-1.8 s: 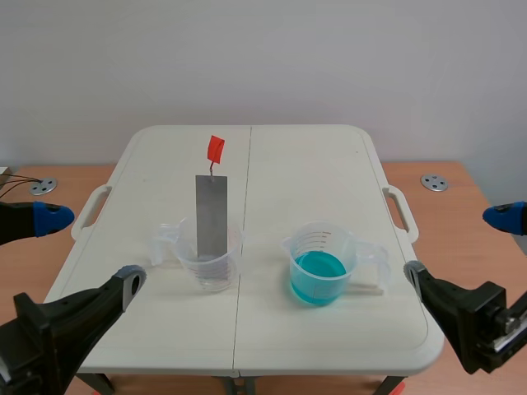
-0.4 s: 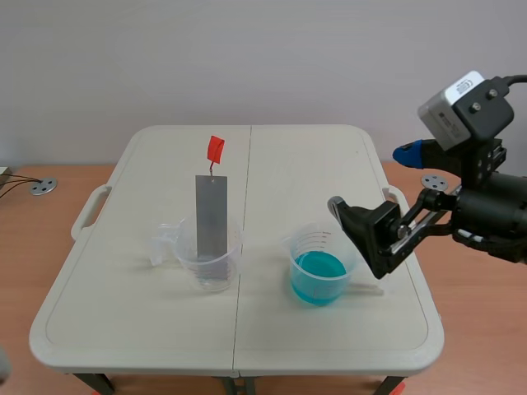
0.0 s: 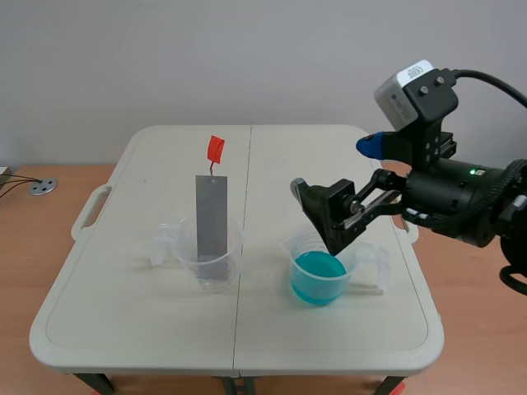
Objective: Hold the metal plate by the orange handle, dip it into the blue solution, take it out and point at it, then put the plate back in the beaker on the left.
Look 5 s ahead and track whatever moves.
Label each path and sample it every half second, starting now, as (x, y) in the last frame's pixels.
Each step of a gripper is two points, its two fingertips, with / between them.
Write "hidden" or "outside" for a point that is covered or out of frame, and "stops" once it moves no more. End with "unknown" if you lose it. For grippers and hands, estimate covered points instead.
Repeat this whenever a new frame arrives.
metal plate with orange handle: (212, 217) (212, 217) (212, 217) (212, 217) (212, 217) (210, 218) (198, 222) (189, 226) (179, 225) (181, 195) (199, 138)
robot's right gripper: (302, 183)/(362, 149) (262, 167)/(319, 141) (220, 169)/(275, 146) (187, 169)/(242, 147) (164, 165)/(221, 143) (179, 164)/(211, 151) (183, 160)/(193, 155) (155, 173)/(156, 173) (152, 175)/(152, 175) (160, 131)/(161, 131) (175, 57)/(176, 56)

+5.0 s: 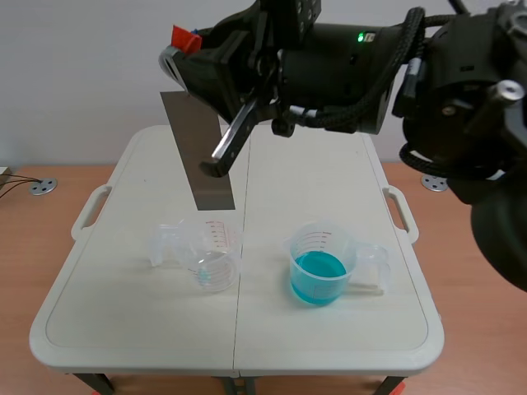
metal plate with orange handle: (199, 138) (263, 125) (320, 116) (344, 125) (344, 128) (343, 131) (343, 131) (339, 136) (331, 148) (329, 167) (329, 190)
robot's left gripper: outside outside (52, 262)/(52, 262) (199, 260)/(199, 260) (251, 254)/(251, 254) (287, 215)/(287, 215) (296, 204)/(296, 204) (278, 201)/(278, 201) (91, 287)/(91, 287) outside outside
robot's right gripper: (175, 57)/(176, 56) (252, 22)/(253, 21) (327, 22)/(328, 21) (360, 37)/(361, 36) (359, 38)/(360, 37) (358, 39)/(359, 39) (358, 39)/(359, 39) (358, 39)/(359, 39) (345, 59)/(345, 58) (343, 93)/(343, 93) (335, 123)/(335, 122)

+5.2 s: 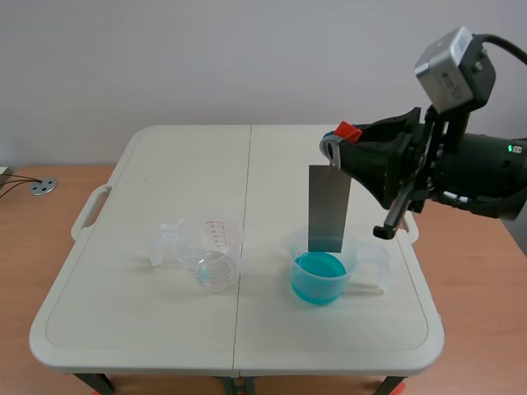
metal plate with orange handle: (329, 202) (321, 228) (324, 242) (323, 242) (323, 242) (323, 242) (324, 239) (330, 222) (335, 202) (340, 180) (341, 153)
robot's right gripper: (333, 141)/(333, 141) (326, 173)/(327, 172) (329, 193)/(330, 193) (328, 192)/(328, 192) (328, 192)/(328, 192) (328, 192)/(328, 192) (328, 192)/(328, 191) (338, 163)/(339, 162) (347, 139)/(348, 138) (352, 108)/(353, 107) (361, 59)/(361, 59)

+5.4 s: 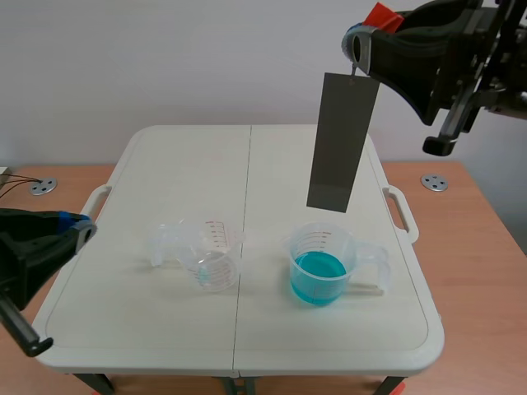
metal plate with orange handle: (342, 131) (341, 130) (340, 130) (339, 129) (340, 130) (324, 130) (278, 129) (224, 125) (170, 121) (174, 153) (176, 175)
robot's left gripper: (90, 227)/(90, 227) (220, 202)/(220, 202) (274, 214)/(274, 214) (284, 211)/(284, 211) (283, 210)/(283, 210) (130, 190)/(130, 190) outside outside outside outside outside
robot's right gripper: (359, 37)/(360, 36) (356, 35)/(357, 35) (356, 36)/(357, 35) (356, 36)/(356, 36) (356, 37)/(356, 37) (334, 53)/(334, 52) (270, 33)/(270, 32) (187, 24)/(188, 24) (144, 25)/(145, 24) (159, 65)/(160, 64) (162, 120)/(162, 119)

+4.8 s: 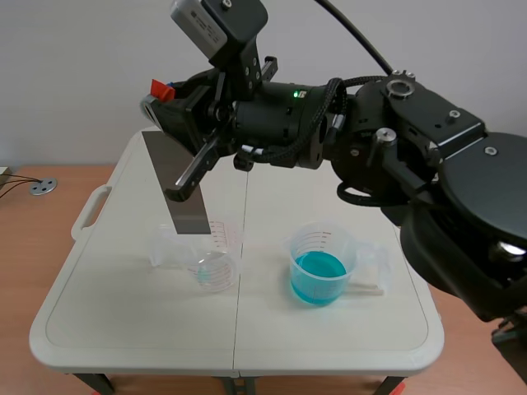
metal plate with orange handle: (175, 173) (176, 177) (177, 182) (182, 180) (190, 173) (198, 177) (208, 216) (214, 230) (208, 227) (201, 222) (201, 222)
robot's right gripper: (156, 104)/(156, 104) (171, 128)/(171, 127) (169, 110)/(169, 110) (166, 105)/(166, 104) (172, 104)/(173, 104) (179, 110)/(179, 109) (189, 157)/(190, 156) (206, 184)/(206, 183) (206, 182)/(227, 163) (219, 148)/(277, 109) (277, 171)/(339, 130)

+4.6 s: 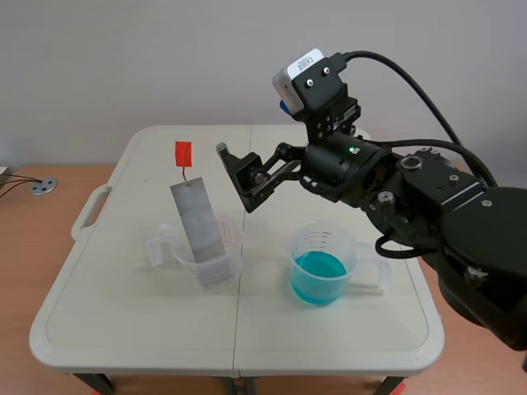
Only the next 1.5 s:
robot's left gripper: outside outside outside/(51, 242) outside/(85, 238)
robot's right gripper: (229, 145)/(288, 106) (288, 169)/(352, 126) (339, 216)/(412, 167) (355, 241)/(433, 188)

